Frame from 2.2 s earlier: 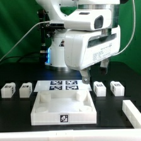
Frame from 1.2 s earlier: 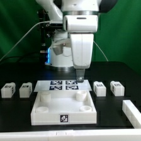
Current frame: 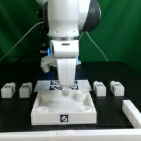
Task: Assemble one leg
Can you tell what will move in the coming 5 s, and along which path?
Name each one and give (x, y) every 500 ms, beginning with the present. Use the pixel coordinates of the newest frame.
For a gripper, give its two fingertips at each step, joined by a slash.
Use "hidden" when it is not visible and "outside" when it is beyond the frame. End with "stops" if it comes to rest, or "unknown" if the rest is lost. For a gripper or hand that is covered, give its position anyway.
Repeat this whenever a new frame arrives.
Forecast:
white square tabletop: (64, 107) (64, 107) (64, 108) (63, 108) (73, 111) (90, 115) (100, 118) stops
gripper: (65, 95)/(63, 87) (66, 100)/(66, 91) (65, 96)/(65, 95) (65, 96)/(65, 95) (68, 97)/(68, 96) (93, 102)/(93, 101) (97, 105)/(97, 104) (98, 105)/(97, 104) (99, 110)/(96, 101) (99, 110)/(95, 100) (99, 96)/(99, 88)

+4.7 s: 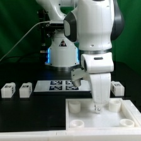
gripper: (98, 110)/(95, 100) (102, 89)/(108, 82) (109, 89)/(126, 84) (110, 88)/(129, 85) (113, 84)/(132, 82) (112, 85)/(131, 83) (113, 85)/(131, 84) (111, 87)/(129, 85) (110, 87)/(128, 86) (115, 87)/(123, 86) (115, 87)/(123, 86)

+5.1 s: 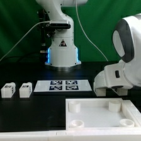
white table leg with tags: (119, 88) (124, 78) (125, 55) (129, 49) (134, 46) (139, 54) (137, 75) (131, 91) (128, 102) (130, 105) (130, 110)
gripper: (115, 87)/(123, 86) (119, 78)/(127, 77) (118, 55)/(128, 54) (124, 51)/(134, 49) (130, 45)/outside (138, 47)/outside (131, 75)/outside (123, 90)/(136, 88) (120, 101)/(132, 99) (123, 104)/(135, 102) (122, 109)/(134, 107)

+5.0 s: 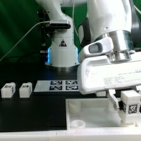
gripper: (122, 109)/(134, 107) (122, 108)/(134, 107) (114, 110)/(140, 106) (114, 109)/(140, 105) (113, 92)/(139, 88) (117, 95)/outside (119, 100)/outside (123, 102)/outside (123, 101)/(137, 100) (122, 101)/(135, 103) (126, 100)/(136, 104)

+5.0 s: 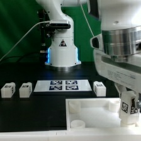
gripper: (126, 100)/(136, 104) (132, 101)/(133, 105) (130, 98)/(136, 108) (122, 100)/outside (121, 101)/outside (129, 101)/outside (133, 103)/(140, 107) (134, 103)/outside (120, 103)/outside (121, 104)/outside (128, 104)/outside

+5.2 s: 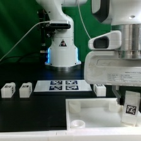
white table leg with tags: (131, 110) (128, 111) (129, 111) stops
gripper: (125, 104)/(140, 105) (122, 105)/(133, 108) (125, 104)/(130, 109) (120, 104)/(140, 110) (115, 106)/outside (118, 106)/outside (123, 105)/(137, 107) (128, 106)/(135, 109) (131, 106)/(134, 110) (122, 105)/outside (117, 106)/outside

